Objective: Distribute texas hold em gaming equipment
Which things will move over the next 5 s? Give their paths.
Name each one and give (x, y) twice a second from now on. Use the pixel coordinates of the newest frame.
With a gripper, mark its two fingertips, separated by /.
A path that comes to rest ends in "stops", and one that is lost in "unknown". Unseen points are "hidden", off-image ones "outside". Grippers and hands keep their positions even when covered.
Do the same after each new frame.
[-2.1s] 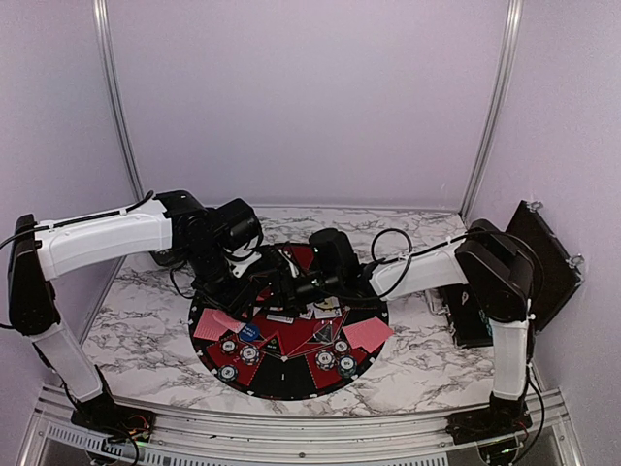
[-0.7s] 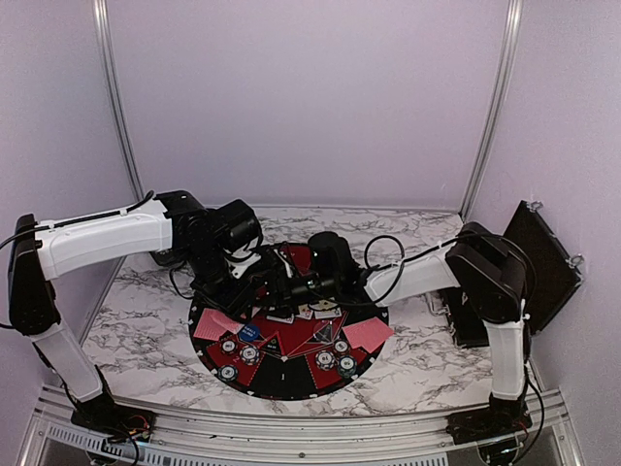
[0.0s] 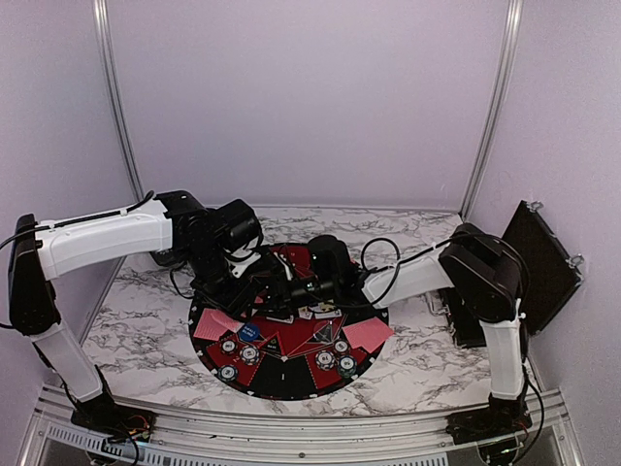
right gripper: (248, 282)/(250, 307) (251, 281)/(252, 304) (248, 282)/(251, 305) (247, 283)/(249, 308) (248, 281)/(252, 304) (251, 278)/(256, 301) (252, 277)/(256, 300) (249, 281)/(253, 304) (251, 279)/(254, 302) (253, 277)/(257, 297) (255, 279)/(259, 293)

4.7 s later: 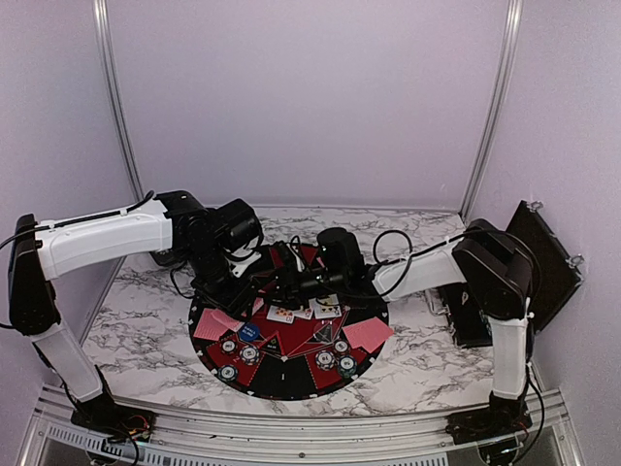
red-backed playing card: (243, 306) (244, 304) (244, 303) (244, 303) (244, 303) (244, 303) (244, 303) (244, 302) (248, 297) (257, 289) (270, 275)
right gripper: (253, 277)/(258, 295) (256, 281)/(259, 290) (253, 279)/(255, 284) (256, 283)/(258, 287) (259, 287)/(261, 290) (260, 290)/(262, 294) (261, 292)/(263, 296) (263, 291)/(264, 295) (265, 288)/(266, 292) (274, 279)/(275, 282) (288, 264)/(289, 268)

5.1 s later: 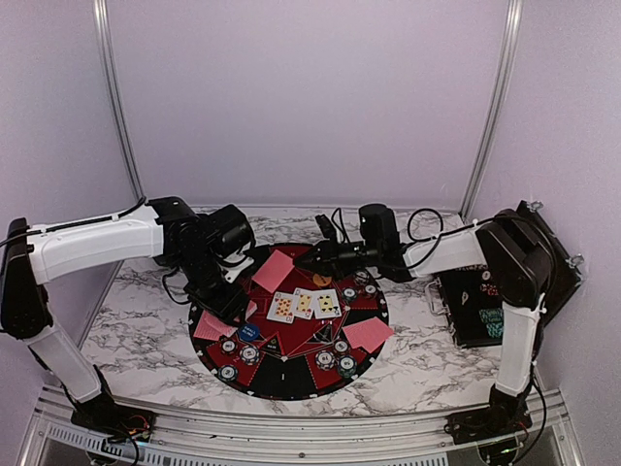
red-backed playing card: (274, 271) (270, 281) (268, 294) (266, 298) (267, 301) stops
right gripper: (292, 260)/(293, 264) (284, 267)/(286, 271) (281, 279)/(283, 282) (278, 281)/(281, 284) (278, 278)/(282, 284) (273, 268)/(279, 280) (255, 277)/(267, 292) (248, 281)/(258, 299) (244, 281)/(251, 303) stops

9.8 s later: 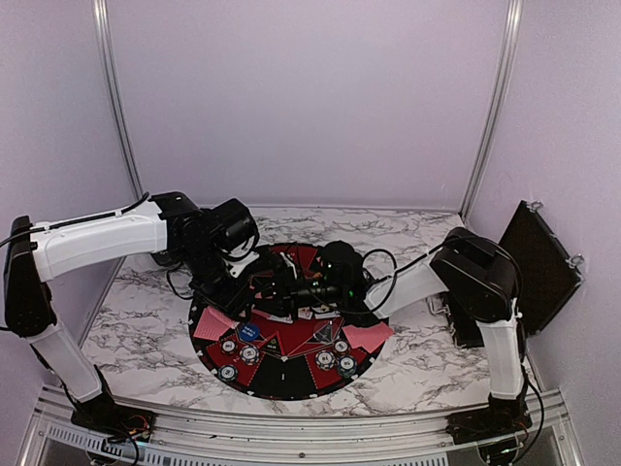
red-backed playing card: (240, 299) (240, 297) (240, 296) (241, 294) (242, 293) (242, 293) (243, 293) (244, 293) (244, 293) (250, 290) (259, 278)
right gripper: (250, 284)/(253, 304) (251, 281)/(253, 301) (253, 280)/(255, 297) (255, 279)/(257, 294) (257, 281)/(259, 289) (258, 281)/(260, 287) (258, 280)/(260, 284) (259, 283)/(261, 287) (260, 283)/(262, 287) (266, 277)/(267, 281) (277, 267)/(278, 271)

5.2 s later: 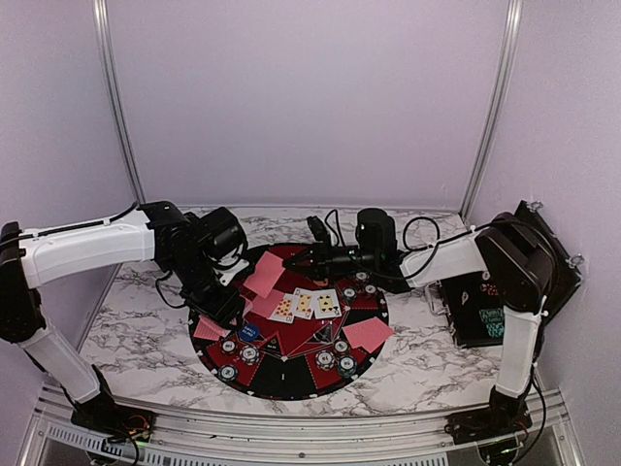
red-backed deck of cards: (226, 316) (222, 315) (222, 315) (222, 315) (222, 315) (222, 315) (222, 315) (222, 315) (230, 308) (241, 293) (247, 279)
red-backed playing card: (265, 274) (261, 276) (261, 294) (256, 296) (253, 295) stops
left gripper: (236, 324)/(231, 328) (231, 323)/(226, 327) (231, 323)/(226, 327) (231, 323)/(226, 327) (231, 323)/(226, 327) (231, 323)/(226, 327) (231, 323)/(226, 327) (231, 323)/(226, 327) (242, 315)/(237, 319) (256, 295)/(251, 300) (261, 278)/(257, 284)
right gripper: (281, 262)/(282, 266) (276, 263)/(277, 267) (275, 281)/(277, 285) (270, 284)/(272, 288) (266, 285)/(268, 289) (262, 281)/(266, 287) (257, 276)/(264, 284) (254, 268)/(263, 279) (288, 248)/(288, 257) (319, 240)/(323, 252) (334, 238)/(340, 250)

